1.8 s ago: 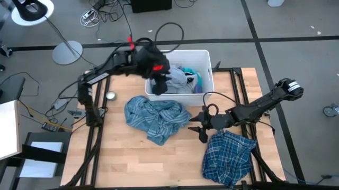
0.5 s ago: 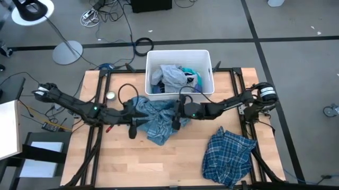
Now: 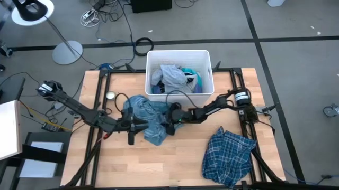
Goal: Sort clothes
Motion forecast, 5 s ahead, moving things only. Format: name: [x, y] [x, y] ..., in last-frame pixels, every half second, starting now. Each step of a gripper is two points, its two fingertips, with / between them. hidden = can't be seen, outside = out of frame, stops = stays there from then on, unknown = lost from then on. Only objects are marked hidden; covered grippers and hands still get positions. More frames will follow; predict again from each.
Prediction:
light blue striped garment: [153, 118] [151, 121] [163, 110] [174, 81] [187, 55] [189, 55] [184, 72] [182, 78] stops
robot's right gripper: [162, 125]/[164, 117] [159, 124]/[159, 123] [167, 103]/[168, 101] [178, 56]/[179, 54] [208, 6]/[210, 5] [185, 37]/[186, 36] [176, 76]/[177, 73] [175, 84]/[179, 80] [187, 68]/[191, 62] [211, 100]/[215, 94] [222, 143]/[225, 136]

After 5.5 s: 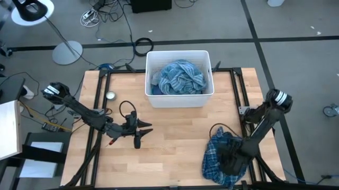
dark blue plaid garment: [226, 157] [204, 139] [184, 109] [173, 73] [172, 67] [173, 78] stops
robot's right gripper: [221, 161]/[223, 153] [198, 132]/[199, 131] [193, 98]/[193, 98] [188, 40]/[189, 39] [177, 48]/[178, 47] [161, 68]/[161, 68] [163, 80]/[164, 79] [166, 71]/[168, 68] [176, 71]/[178, 69] [183, 85]/[184, 84] [186, 85]/[186, 85]

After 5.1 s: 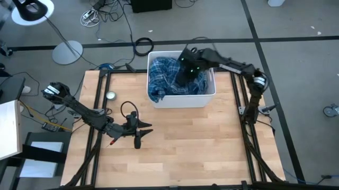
dark blue plaid garment: [174, 78] [177, 77] [180, 76] stops
robot's left gripper: [152, 125]/[153, 130] [152, 125]/[153, 130] [152, 125]/[153, 130] [152, 126]/[153, 130] [152, 126]/[153, 130] [152, 126]/[153, 130] [155, 120]/[156, 124] [153, 109]/[154, 114] [142, 106]/[143, 110] [135, 106]/[135, 111] [133, 107]/[133, 111]
robot's right gripper: [187, 79]/[187, 79] [171, 69]/[171, 69] [159, 85]/[159, 85] [169, 85]/[169, 85] [171, 74]/[173, 73] [185, 73]/[188, 70] [211, 93]/[213, 89] [217, 111]/[218, 106] [214, 119]/[215, 115] stops

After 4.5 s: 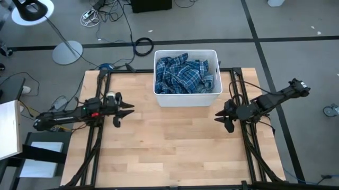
robot's right gripper: [215, 120]/[215, 115] [214, 118]/[215, 114] [214, 116]/[214, 111] [217, 116]/[216, 112] [215, 118]/[214, 114] [213, 113]/[213, 109] [211, 113]/[211, 108] [211, 111]/[210, 107] [210, 112]/[210, 108] [209, 102]/[211, 98] [208, 107]/[208, 103]

